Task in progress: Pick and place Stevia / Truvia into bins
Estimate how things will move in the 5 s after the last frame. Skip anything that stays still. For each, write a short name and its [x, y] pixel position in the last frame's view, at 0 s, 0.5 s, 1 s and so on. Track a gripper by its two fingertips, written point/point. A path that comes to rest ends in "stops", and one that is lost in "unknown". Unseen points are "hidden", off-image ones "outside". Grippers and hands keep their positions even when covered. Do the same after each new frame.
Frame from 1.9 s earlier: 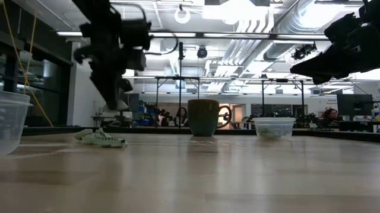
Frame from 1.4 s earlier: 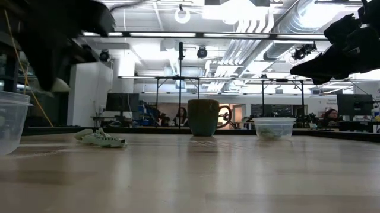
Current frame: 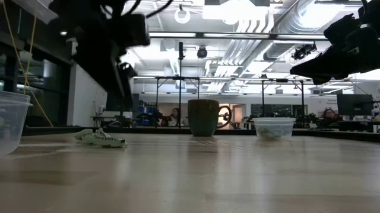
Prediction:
light green sweetener packet: [110, 142] [110, 142] [109, 141] [49, 93] [13, 105] [2, 134] [2, 134] [2, 134] [2, 134] [2, 134] hidden
light green sweetener packet: [91, 139] [91, 139] [91, 139] [91, 139] [91, 139] [91, 139] [91, 139] [95, 135] [73, 107] [14, 79] [5, 130]
robot's left gripper: [132, 105]/[121, 99] [122, 144]/[112, 145] [116, 142]/[114, 142] [85, 75]/[83, 75] [12, 77]/[5, 76] [89, 82]/[72, 86] [104, 127]/[93, 130] [98, 139]/[89, 141] [100, 103]/[95, 102] [18, 78]/[4, 73] [81, 89]/[73, 93]

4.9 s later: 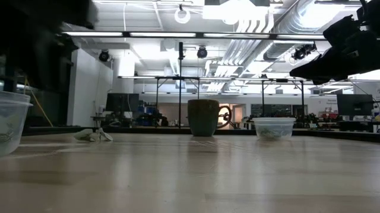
light green sweetener packet: [85, 135] [85, 135] [84, 128] [82, 108] [73, 96] [41, 109] [8, 122] stops
light green sweetener packet: [104, 135] [104, 135] [104, 135] [104, 135] [104, 135] [104, 135] [104, 135] [104, 135] [104, 135] [103, 137] [107, 122]
robot's left gripper: [65, 90]/[50, 90] [88, 122]/[83, 126] [87, 134]/[82, 137] [80, 134]/[79, 135] [66, 87]/[62, 86] [12, 82]/[4, 80] [32, 89]/[2, 84] [112, 113]/[103, 119] [110, 129]/[104, 130] [106, 138]/[100, 139] [112, 123]/[110, 123]

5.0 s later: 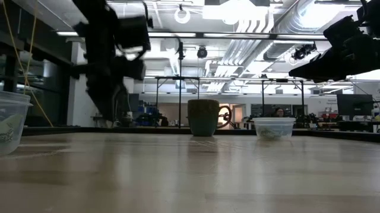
light green sweetener packet: [107, 122] [35, 72] [26, 91] [17, 110] [9, 125] stops
robot's left gripper: [112, 123]/[110, 123] [50, 76]/[47, 74] [37, 74]/[15, 65] [117, 77]/[112, 76] [107, 52]/[106, 51] [90, 60]/[89, 60] [87, 50]/[86, 49] [91, 48]/[88, 47] [95, 50]/[89, 46] stops
robot's right gripper: [291, 73]/[290, 74] [291, 73]/[290, 74] [290, 71]/[289, 72] [290, 70]/[289, 71] [291, 66]/[289, 67] [292, 56]/[292, 57] [298, 48]/[298, 48] [296, 51]/[295, 51] stops

